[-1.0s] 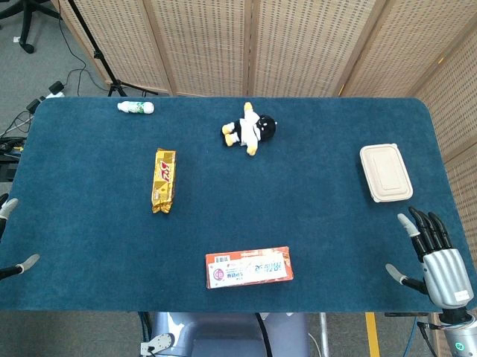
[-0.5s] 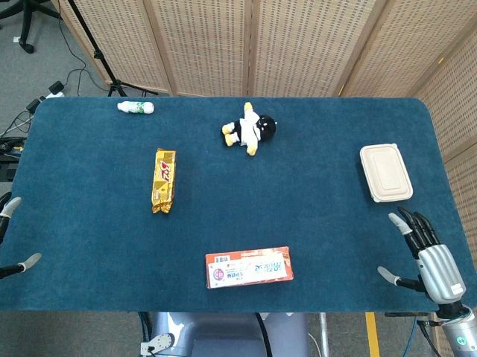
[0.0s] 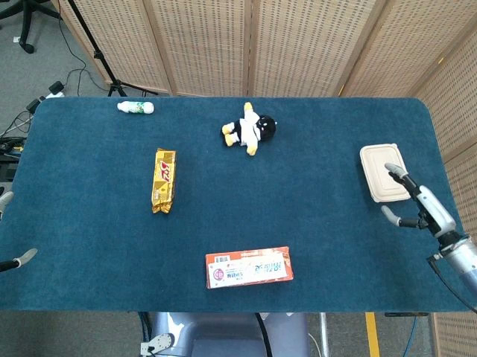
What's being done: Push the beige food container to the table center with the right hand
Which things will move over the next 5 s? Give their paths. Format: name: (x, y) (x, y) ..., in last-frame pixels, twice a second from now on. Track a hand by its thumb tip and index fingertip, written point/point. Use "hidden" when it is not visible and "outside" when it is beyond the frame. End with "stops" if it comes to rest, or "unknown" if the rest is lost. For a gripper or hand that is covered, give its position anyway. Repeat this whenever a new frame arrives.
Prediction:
beige food container: (386, 173) (386, 173) (385, 173) (377, 171) (355, 179) (350, 181) (350, 181) (349, 181) (323, 193) (289, 210) (267, 222)
left robot hand: (36, 250)/(13, 193) (39, 246)/(18, 190) (43, 244)/(22, 188) stops
right robot hand: (383, 208)/(386, 164) (418, 165)/(420, 130) (402, 172)/(395, 150) (392, 172)/(382, 152) (372, 176)/(353, 159) (356, 184)/(329, 169) (402, 171)/(388, 153) (376, 184)/(360, 170) (350, 191)/(331, 178) (316, 201)/(294, 190) (288, 200)/(266, 190)

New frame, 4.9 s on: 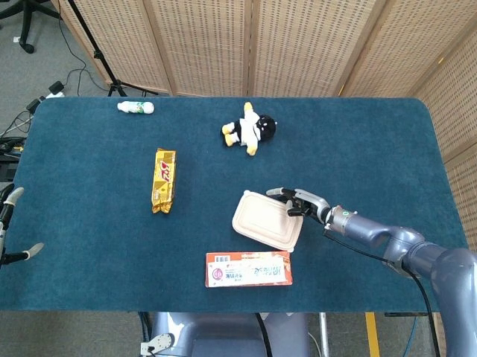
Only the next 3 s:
beige food container: (268, 221) (263, 225) (263, 225) (262, 224) (255, 222) (234, 214) (228, 212)
right robot hand: (288, 203)/(267, 193) (285, 188)/(262, 177) (327, 217)/(300, 214) (343, 238)/(317, 237) (312, 233)/(288, 234) (284, 221)/(261, 220) (291, 215)/(270, 211)

